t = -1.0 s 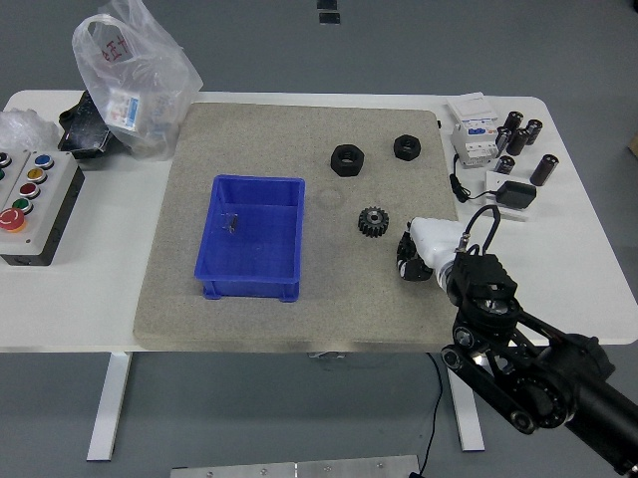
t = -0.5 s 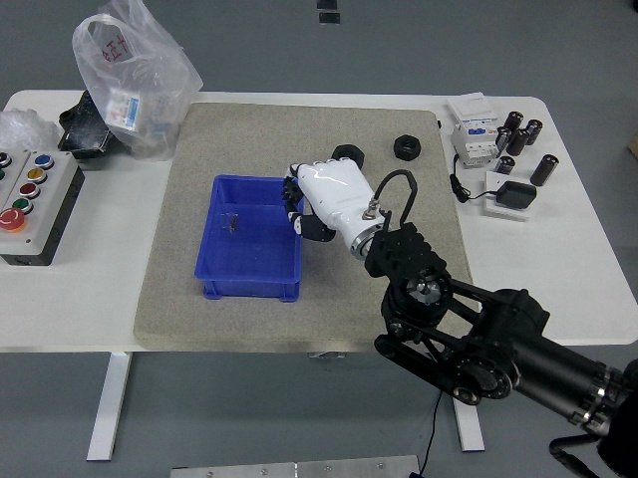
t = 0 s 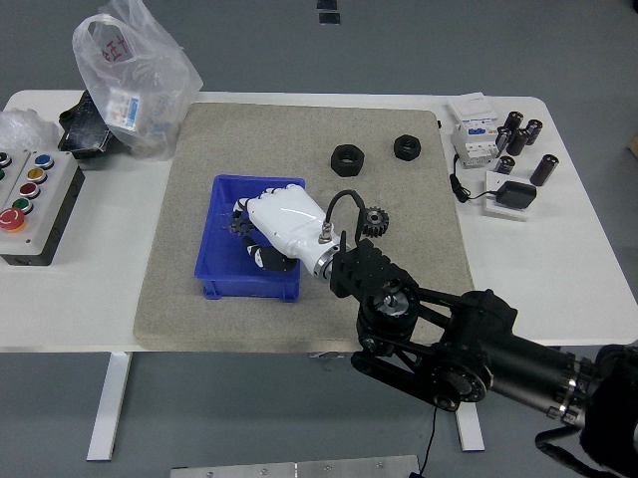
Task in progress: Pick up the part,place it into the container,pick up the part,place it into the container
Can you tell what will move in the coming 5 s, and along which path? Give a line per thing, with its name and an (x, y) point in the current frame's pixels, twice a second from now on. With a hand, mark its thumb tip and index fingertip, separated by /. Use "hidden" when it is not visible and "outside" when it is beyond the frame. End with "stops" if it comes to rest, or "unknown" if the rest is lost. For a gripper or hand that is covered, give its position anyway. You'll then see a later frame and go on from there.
small black gear: (241, 226) (246, 255) (246, 255) (246, 255) (246, 255) (246, 255) (246, 255) (249, 254) stops
large black gear: (373, 221) hidden (373, 221) (370, 221) (367, 218) (325, 213) (273, 210) (285, 209) (289, 214) stops
white and black robot hand: (246, 240)/(236, 212) (298, 216)/(297, 173) (366, 232)/(374, 188) (341, 243)/(360, 187) (354, 237)/(364, 196) (320, 232)/(322, 195) (274, 224)/(271, 169) (310, 195)/(320, 140) (375, 198)/(378, 163) (422, 229)/(397, 191) (443, 237)/(412, 207)

